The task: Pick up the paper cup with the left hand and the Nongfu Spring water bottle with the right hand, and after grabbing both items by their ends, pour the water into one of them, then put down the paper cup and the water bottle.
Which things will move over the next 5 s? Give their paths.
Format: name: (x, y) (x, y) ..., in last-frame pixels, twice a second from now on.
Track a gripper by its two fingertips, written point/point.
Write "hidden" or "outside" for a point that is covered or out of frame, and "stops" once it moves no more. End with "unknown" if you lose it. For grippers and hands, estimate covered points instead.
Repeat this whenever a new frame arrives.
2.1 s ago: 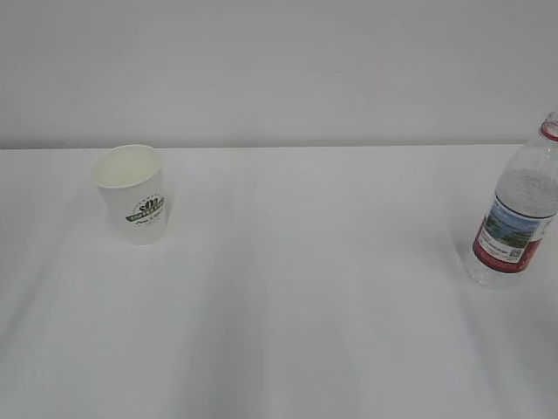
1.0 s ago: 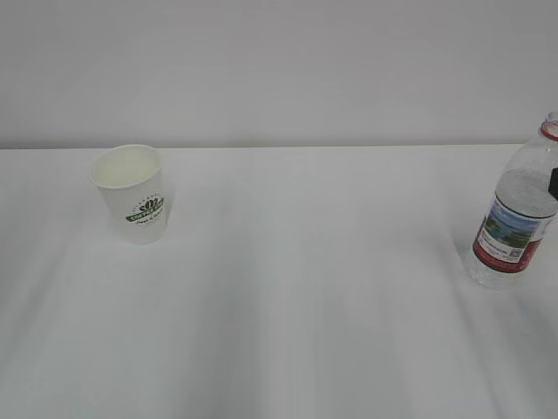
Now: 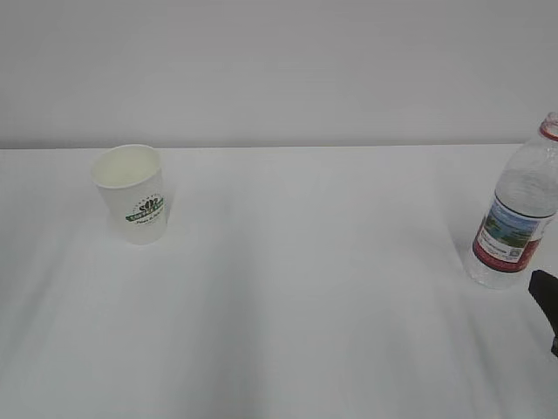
robot's left gripper: outside outside outside outside/(17, 262) outside/(21, 270) outside/(29, 264) outside/(37, 249) outside/(37, 247) outside/(43, 248) stops
robot's right gripper: (538, 285)/outside (540, 268)/outside (542, 259)/outside (544, 252)/outside (545, 249)/outside (546, 243)/outside (541, 244)/outside (529, 255)/outside (541, 258)/outside (527, 270)/outside (510, 295)/outside

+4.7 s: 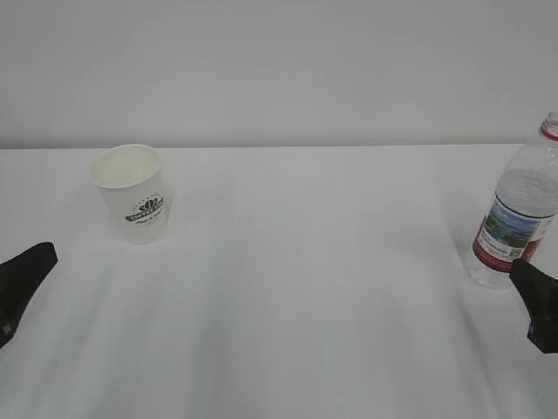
clear water bottle with red label: (518, 206) (518, 206) (518, 206) (518, 206) (518, 206) (518, 206) (517, 205) (516, 203) (513, 200) (508, 194) (503, 188)
robot's left gripper: outside/(44, 248) outside/(53, 260) (11, 271)/(66, 283) stops
robot's right gripper: (519, 274)/outside (509, 295)/outside (507, 276)/outside (507, 248)/outside (500, 251)/(554, 249) (490, 250)/(542, 248) (491, 245)/(543, 244) (484, 241)/(536, 239) (477, 235)/(529, 232) (471, 220)/(521, 216) (469, 215)/(518, 215)

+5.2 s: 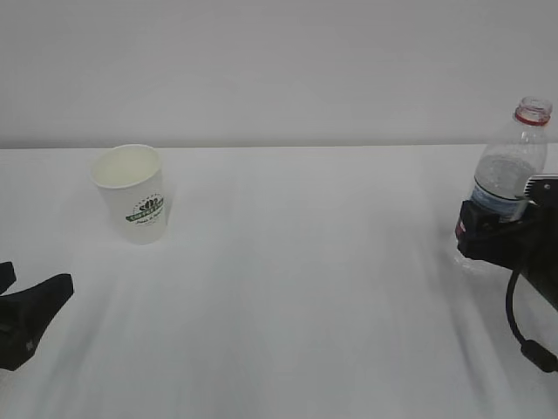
clear water bottle with red label: (501, 187) (499, 185) (499, 185) (499, 185) (498, 185) (501, 193) (513, 199) (522, 173) (534, 157) (534, 154) (528, 154)
robot's left gripper: (15, 273)/(62, 282) (15, 273)/(62, 281) (15, 274)/(62, 281) (15, 274)/(62, 281) (16, 274)/(62, 281) (15, 274)/(61, 281) (15, 274)/(60, 280) (19, 281)/(63, 290) (19, 288)/(66, 297) (26, 274)/(75, 285) (26, 274)/(77, 285)
robot's right gripper: (467, 216)/(516, 215) (463, 217)/(512, 216) (459, 221)/(514, 217) (450, 205)/(503, 200) (454, 203)/(499, 200) (456, 210)/(497, 205) (465, 223)/(509, 217) (469, 193)/(514, 183) (479, 177)/(526, 167) stops

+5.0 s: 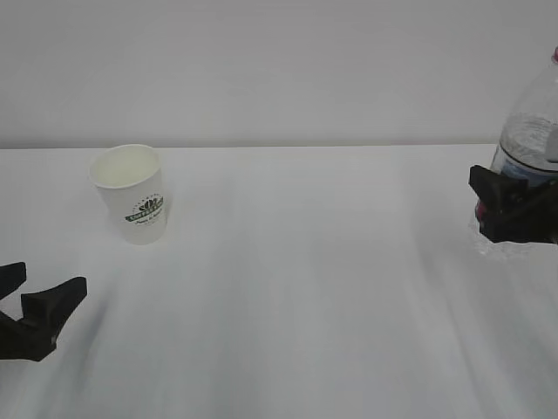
white paper cup with green logo: (132, 194) (132, 194) (132, 194) (132, 194) (132, 194) (135, 187) (137, 182) (133, 185) (132, 187) (132, 184) (127, 196)
robot's left gripper: (26, 274)/(77, 285) (49, 250)/(103, 262) (79, 238)/(129, 247) (99, 234)/(146, 242) (106, 221)/(152, 227) (115, 199)/(160, 204) (121, 186)/(165, 190) (122, 195)/(165, 200) (122, 203)/(166, 208) (124, 193)/(164, 197) (132, 194)/(166, 198)

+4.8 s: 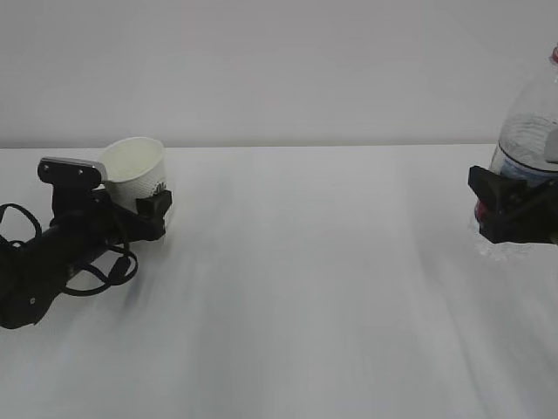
white paper cup with green logo: (136, 185) (118, 208) (101, 220) (97, 202) (131, 217) (166, 252) (196, 271) (215, 252) (256, 240) (278, 254) (295, 268)
clear water bottle with red label: (528, 154) (527, 154) (524, 154) (518, 155) (510, 160) (498, 167) (488, 169) (471, 162) (459, 157) (439, 152) (418, 146)
robot's left gripper: (131, 194)/(165, 198) (119, 209)/(155, 214) (93, 237)/(132, 243) (100, 202)/(138, 214) (145, 219)/(175, 242) (178, 249)/(200, 284) (212, 273)/(232, 315) (229, 249)/(249, 290) (267, 235)/(285, 281) (288, 251)/(307, 299) (304, 266)/(322, 318)
robot's right gripper: (475, 178)/(522, 165) (475, 178)/(522, 166) (471, 181)/(517, 168) (464, 186)/(509, 170) (452, 192)/(495, 174) (442, 198)/(484, 179) (431, 206)/(470, 184) (414, 201)/(451, 177) (407, 198)/(441, 172) (403, 201)/(437, 174) (371, 194)/(401, 159)

